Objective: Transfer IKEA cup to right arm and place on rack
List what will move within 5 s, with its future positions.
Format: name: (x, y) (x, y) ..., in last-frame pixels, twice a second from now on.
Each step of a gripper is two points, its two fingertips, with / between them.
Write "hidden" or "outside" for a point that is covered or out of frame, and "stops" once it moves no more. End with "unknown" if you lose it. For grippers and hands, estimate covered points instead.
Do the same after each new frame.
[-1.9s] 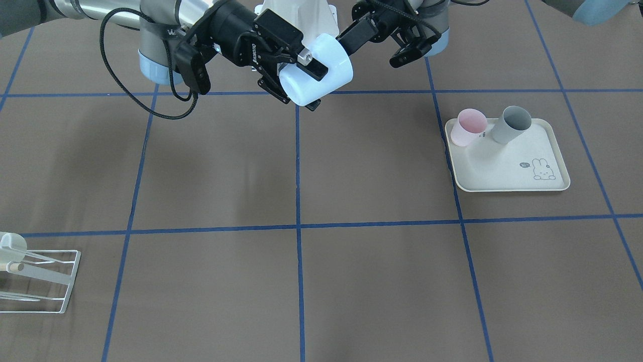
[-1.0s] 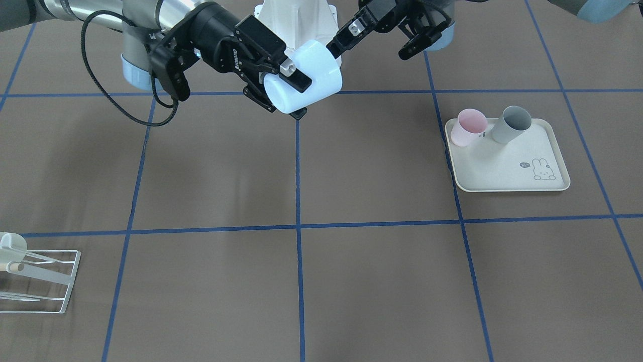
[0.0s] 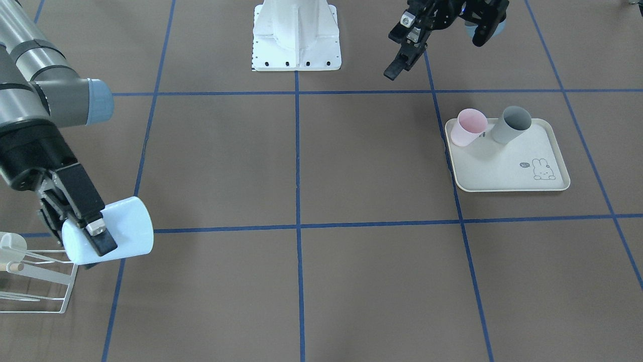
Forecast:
robot's left gripper: (389, 77)/(393, 43) (427, 100)/(416, 75) (458, 110)/(436, 95) (464, 110)/(442, 96) (463, 109)/(441, 95) (461, 107)/(439, 94) (459, 108)/(437, 94) (457, 108)/(435, 94) (456, 108)/(434, 94) (461, 107)/(437, 94) (522, 112)/(490, 104)
robot's right gripper: (108, 254)/(94, 266) (25, 303)/outside outside outside outside outside outside outside outside outside outside

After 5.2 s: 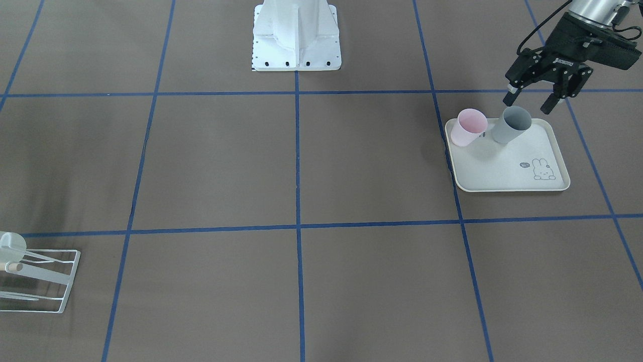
grey cup: (511, 125) (511, 125) (511, 125) (511, 125) (511, 125) (526, 122) (540, 123) (539, 155) (536, 186) (491, 180) (454, 165)
robot's left gripper: (541, 112)/(506, 105) (568, 115)/(531, 108) (572, 124)/(537, 119) (555, 123)/(522, 117) (541, 122)/(512, 116) (524, 115)/(521, 115) (560, 117)/(559, 117) (590, 151)/(589, 152) (544, 171)/(543, 171) (485, 166)/(485, 166) (446, 149)/(446, 149)
robot's right gripper: outside outside outside (3, 226)/outside (9, 226)/outside (10, 225)/outside (17, 221)/outside (85, 201)/(51, 226) (155, 185)/(129, 208) (266, 156)/(241, 180) (317, 129)/(293, 156)

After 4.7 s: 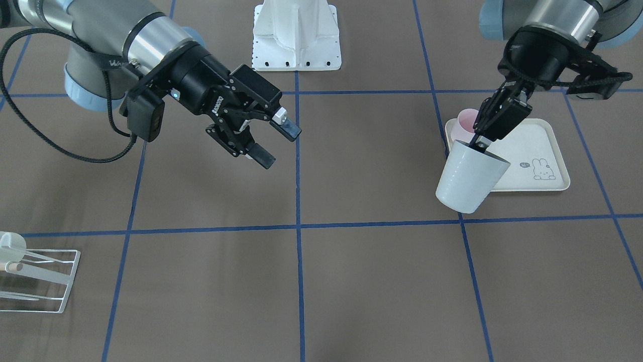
grey cup: (471, 177) (441, 155) (410, 133) (380, 112) (357, 112) (341, 110) (334, 106) (332, 103) (327, 104) (314, 111) (283, 129)
robot's left gripper: (469, 162)/(469, 162) (433, 134)/(434, 134) (406, 107)/(407, 107) (368, 103)/(369, 104) (344, 103)/(345, 104) (333, 101)/(334, 101) (324, 98)/(325, 98) (323, 96)/(324, 96) (322, 95)/(325, 95) (316, 89)/(342, 92) (321, 85)/(352, 87)
robot's right gripper: (297, 139)/(272, 166) (322, 124)/(298, 152) (318, 112)/(304, 143) (323, 103)/(316, 133) (328, 103)/(322, 132) (330, 105)/(323, 134) (331, 105)/(325, 134) (332, 108)/(325, 134) (336, 110)/(331, 130) (333, 110)/(328, 131) (286, 141)/(284, 161)

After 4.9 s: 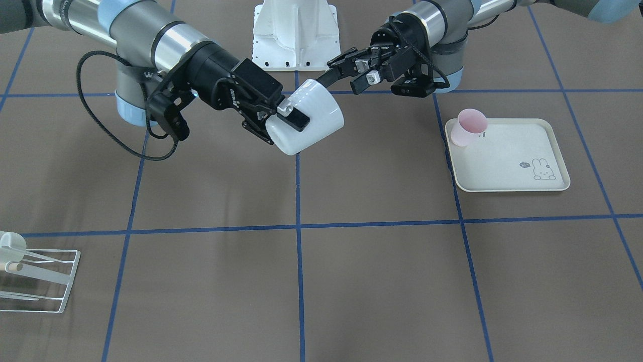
grey cup: (305, 117) (218, 163) (130, 210) (67, 232) (22, 238) (4, 230) (7, 230) (9, 231) (9, 233) stops
robot's left gripper: (319, 86)/(351, 89) (345, 83)/(373, 76) (373, 88)/(382, 73) (412, 102)/(399, 90) (453, 105)/(435, 96) (456, 107)/(439, 98) stops
robot's right gripper: (306, 129)/(303, 149) (214, 180)/(211, 198) (132, 225)/(120, 239) (58, 255)/(30, 264) (17, 250)/outside outside outside (4, 241)/outside (6, 244)/outside (11, 245)/outside (18, 245)/outside

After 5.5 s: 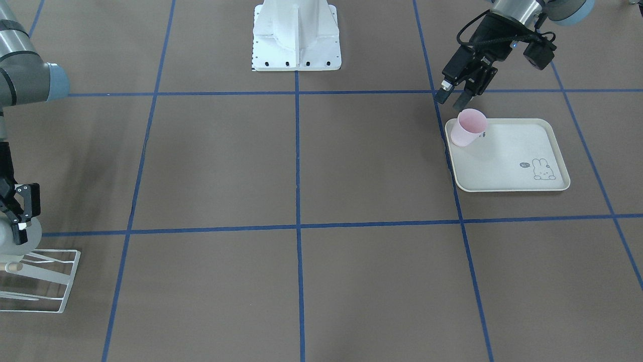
grey cup: (16, 235) (15, 236) (14, 237) (18, 239) (26, 242) stops
robot's left gripper: (456, 110)/(438, 103) (456, 110)/(438, 103) (456, 111)/(438, 103) (456, 110)/(439, 103) (466, 109)/(446, 101) (519, 109)/(490, 104) (519, 115)/(486, 112) (503, 117)/(472, 114) (492, 117)/(467, 115) (487, 121)/(472, 120) (480, 123)/(479, 123)
robot's right gripper: (18, 245)/outside (15, 247)/outside (14, 248)/outside (20, 244)/outside (28, 236)/outside (47, 208)/outside (85, 183)/(34, 201) (114, 176)/(69, 195) (123, 177)/(78, 197) stops

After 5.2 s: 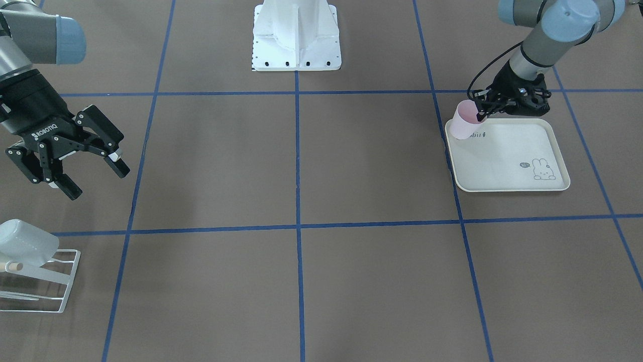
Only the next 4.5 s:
pink cup: (466, 119) (474, 133) (474, 143) (449, 141) (423, 139) (397, 135) (367, 124) (338, 114) (324, 111) (318, 111)
robot's left gripper: (481, 119)/(480, 119) (501, 115)/(500, 115) (486, 142)/(485, 142) (444, 153)/(444, 153) (406, 148)/(406, 148) (393, 128)/(394, 128) (359, 115)/(360, 115) (330, 111)/(331, 111) (314, 110)/(315, 110) (310, 109)/(311, 109)
robot's right gripper: (125, 176)/(80, 196) (134, 172)/(91, 193) (189, 158)/(151, 178) (236, 143)/(205, 165) (270, 121)/(253, 149) (297, 118)/(287, 147) (314, 121)/(305, 148) (318, 122)/(309, 148) (323, 122)/(313, 147) (324, 122)/(314, 146)

